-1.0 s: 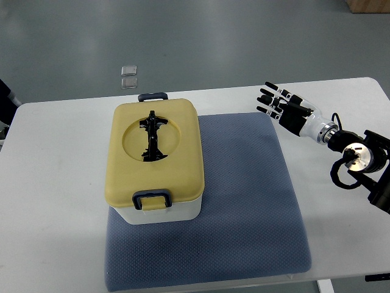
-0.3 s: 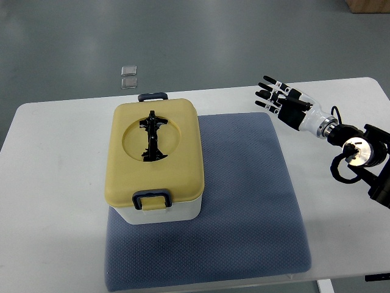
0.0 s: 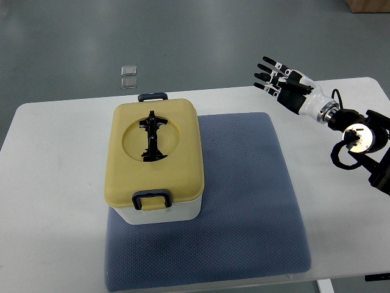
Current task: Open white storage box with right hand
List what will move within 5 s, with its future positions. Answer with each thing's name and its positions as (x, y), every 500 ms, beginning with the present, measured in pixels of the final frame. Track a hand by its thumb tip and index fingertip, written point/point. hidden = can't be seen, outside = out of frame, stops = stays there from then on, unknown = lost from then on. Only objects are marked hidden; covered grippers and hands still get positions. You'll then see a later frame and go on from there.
yellow box lid with black handle: (155, 152) (155, 152) (155, 152) (155, 152) (155, 152) (155, 152) (143, 143) (185, 72) (232, 97) (265, 141) (257, 151)
white and black robot hand: (278, 84)/(263, 59) (233, 44)/(228, 1) (186, 82)/(131, 31) (169, 126)/(101, 118) (172, 134)/(112, 132) (160, 132)/(138, 137) (148, 110)/(128, 111) (206, 36)/(188, 34) (251, 68)/(235, 65) (279, 119)/(258, 111) (266, 111)/(231, 74)

